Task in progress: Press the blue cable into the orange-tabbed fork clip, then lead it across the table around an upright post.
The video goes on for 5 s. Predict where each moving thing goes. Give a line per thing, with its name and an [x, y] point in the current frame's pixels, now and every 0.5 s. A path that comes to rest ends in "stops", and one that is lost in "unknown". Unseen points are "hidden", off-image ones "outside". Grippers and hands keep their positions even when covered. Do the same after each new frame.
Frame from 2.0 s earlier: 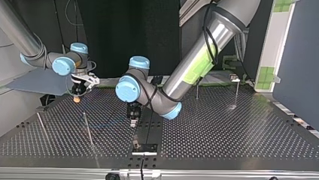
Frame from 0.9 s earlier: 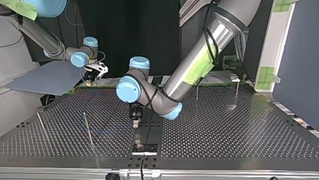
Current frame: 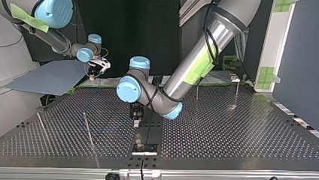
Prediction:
blue cable: [93, 128] [92, 128] [91, 126] [91, 125] [90, 123] [90, 121] [92, 116] stops
robot's left gripper: [136, 122] [138, 120] [140, 110] [134, 109] [126, 108] [120, 107] [112, 106] [99, 112] [95, 114] [103, 116] [105, 117]

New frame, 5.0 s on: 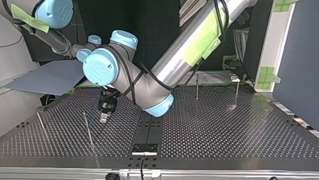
robot's left gripper: [105, 117] [108, 114] [115, 116] [126, 120] [133, 121] [144, 119] [152, 111] [153, 98] [159, 86] [169, 76] [176, 67]

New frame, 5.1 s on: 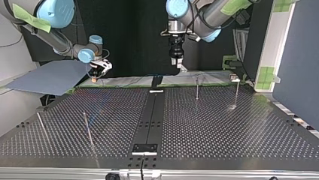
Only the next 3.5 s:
robot's left gripper: [177, 66] [178, 56] [180, 45] [174, 42] stops

